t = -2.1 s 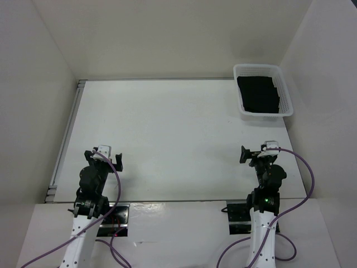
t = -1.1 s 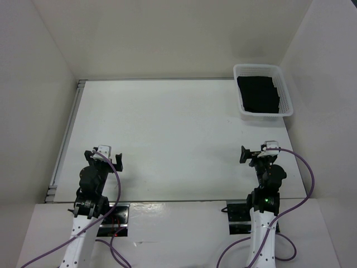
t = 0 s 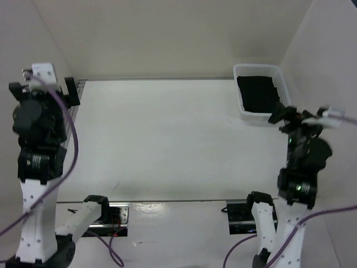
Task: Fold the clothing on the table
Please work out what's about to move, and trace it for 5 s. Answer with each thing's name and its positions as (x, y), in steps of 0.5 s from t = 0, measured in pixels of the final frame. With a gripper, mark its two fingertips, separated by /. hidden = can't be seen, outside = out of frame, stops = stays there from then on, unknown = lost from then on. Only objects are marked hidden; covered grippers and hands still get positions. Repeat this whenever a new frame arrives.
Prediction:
black pleated skirt: (259, 94) (259, 94) (259, 94) (259, 94) (259, 94) (259, 94) (261, 93) (247, 94) (208, 112) (181, 132) (181, 131)
robot's left gripper: (37, 83)/(69, 80) (68, 114)/(92, 114) (83, 112)/(104, 111) (85, 114)/(105, 113) (83, 114)/(103, 114) (83, 114)/(103, 114) (83, 115)/(103, 115) (73, 114)/(95, 114) (70, 123)/(92, 122) (75, 131)/(97, 130) (79, 132)/(100, 130)
robot's right gripper: (279, 101)/(303, 109) (254, 102)/(274, 103) (249, 100)/(268, 100) (253, 96)/(270, 97) (252, 97)/(268, 98) (255, 101)/(255, 101) (261, 89)/(261, 89) (248, 58)/(248, 58) (231, 55)/(231, 55) (207, 101)/(222, 90) (180, 105)/(194, 92)

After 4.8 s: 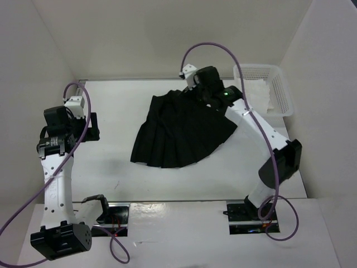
black pleated skirt: (181, 131) (181, 131) (181, 130) (183, 128) (185, 125) (186, 131) (188, 137) (188, 138) (188, 137) (190, 136) (199, 126)
robot's left gripper: (77, 132)/(98, 131) (83, 132)/(103, 131) (86, 131)/(105, 130) (91, 129)/(109, 129) (129, 109)/(144, 113) (147, 113)/(158, 113) (148, 113)/(158, 114) (141, 116)/(152, 117) (139, 115)/(150, 116) (139, 115)/(150, 117) (142, 115)/(153, 117)
robot's right gripper: (190, 105)/(204, 92) (175, 108)/(187, 95) (167, 99)/(177, 88) (184, 97)/(184, 97) (187, 92)/(187, 92) (188, 96)/(189, 96) (186, 97)/(198, 87) (179, 101)/(187, 94) (184, 106)/(189, 101) (191, 105)/(191, 105) (205, 83)/(205, 83)

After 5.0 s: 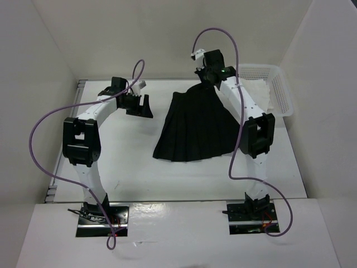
black pleated skirt: (199, 126) (202, 129) (203, 130) (203, 130) (203, 130) (203, 130) (203, 130) (204, 130) (197, 135) (180, 140) (171, 143)
robot's left gripper: (142, 115)/(153, 117) (152, 114)/(162, 117) (167, 95)/(176, 99) (180, 96)/(190, 101) (169, 96)/(181, 101) (177, 98)/(184, 101) (178, 99)/(186, 103) (180, 106)/(180, 106) (165, 112)/(165, 112) (146, 113)/(146, 113) (119, 123)/(125, 124)
robot's right gripper: (205, 83)/(205, 83) (211, 103)/(219, 97) (219, 99)/(234, 90) (230, 103)/(247, 95) (233, 101)/(250, 94) (233, 103)/(250, 96) (234, 103)/(250, 96) (234, 103)/(251, 96) (233, 100)/(251, 93) (223, 99)/(239, 91) (204, 106)/(218, 96)

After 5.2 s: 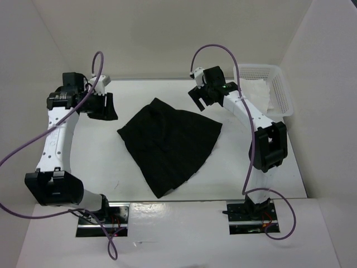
robot's left gripper: (109, 116)/(119, 118) (115, 135)/(127, 136) (119, 137)/(129, 137) (124, 132)/(127, 131) (124, 134)/(124, 134) (123, 136)/(123, 136) (123, 137)/(123, 137) stops
robot's right gripper: (199, 105)/(213, 95) (192, 105)/(204, 94) (192, 106)/(204, 95) (192, 106)/(204, 95) (176, 99)/(188, 89) (158, 105)/(168, 96) (151, 120)/(159, 111) (155, 114)/(155, 114) (153, 118)/(161, 108) (147, 119)/(155, 109) (142, 128)/(147, 121)

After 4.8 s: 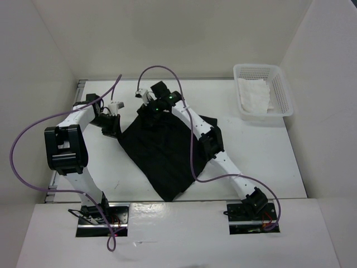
black pleated skirt: (168, 148) (167, 148) (168, 147) (168, 147) (165, 148) (165, 149) (165, 149) (164, 150) (177, 122) (181, 137) (181, 134)
robot's left gripper: (123, 139)/(123, 139) (122, 139)/(122, 139) (121, 134)/(121, 134) (119, 139)/(119, 139) (118, 142)/(118, 142) (118, 142)/(118, 142) (118, 143)/(118, 143) (113, 141)/(122, 143) (100, 135)/(116, 139) (109, 132)/(122, 135) (127, 120)/(131, 120)
robot's right gripper: (142, 127)/(149, 117) (146, 124)/(146, 124) (168, 91)/(171, 89) (178, 90)/(189, 82) (148, 117)/(155, 107) (147, 124)/(153, 113) (144, 130)/(149, 121) (148, 118)/(148, 118) (170, 81)/(170, 81) (171, 91)/(171, 91) (176, 89)/(176, 89)

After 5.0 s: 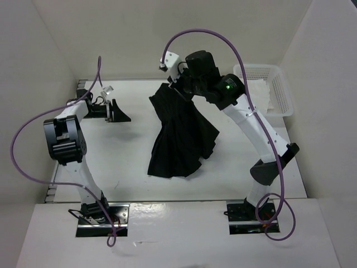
black pleated skirt: (182, 134) (176, 139) (173, 145) (174, 150) (177, 151) (177, 151) (177, 151) (177, 151) (174, 146) (180, 119) (182, 124)
robot's left gripper: (127, 120)/(131, 120) (142, 121)/(141, 123) (136, 120)/(136, 123) (132, 119)/(133, 123) (137, 127)/(137, 127) (136, 123)/(136, 128) (138, 124)/(139, 129) (142, 127)/(142, 128) (140, 122)/(140, 122) (129, 103)/(129, 103) (125, 113)/(125, 113)
robot's right gripper: (176, 89)/(176, 89) (165, 98)/(165, 98) (164, 109)/(164, 109) (164, 113)/(164, 113) (164, 113)/(164, 113) (164, 113)/(164, 113) (164, 113)/(164, 113) (164, 113)/(164, 113) (172, 107)/(172, 107) (213, 92)/(213, 92) (226, 98)/(226, 98)

